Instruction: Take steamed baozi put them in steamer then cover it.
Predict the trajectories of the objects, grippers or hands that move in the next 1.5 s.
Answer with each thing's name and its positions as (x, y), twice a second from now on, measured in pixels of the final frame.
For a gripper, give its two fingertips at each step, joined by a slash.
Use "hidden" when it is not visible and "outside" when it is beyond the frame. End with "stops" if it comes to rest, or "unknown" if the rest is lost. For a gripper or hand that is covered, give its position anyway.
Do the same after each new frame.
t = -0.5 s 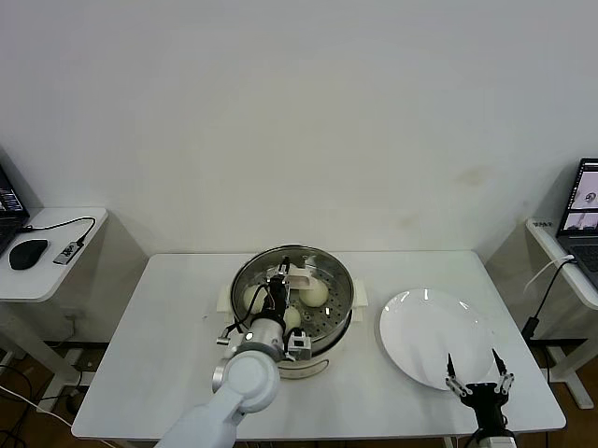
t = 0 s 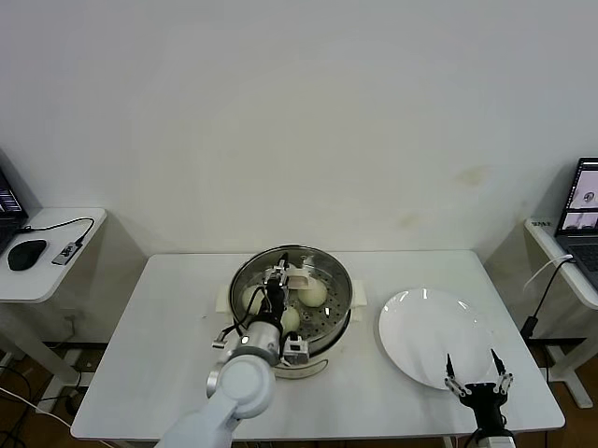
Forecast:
robot's left gripper: (288, 252)/(290, 264) (271, 253)/(282, 281) (198, 285)/(237, 306) (160, 358)/(204, 358)
robot's right gripper: (491, 350)/(449, 353) (491, 350)/(449, 354) (483, 349)/(443, 354) (458, 358)/(419, 367)

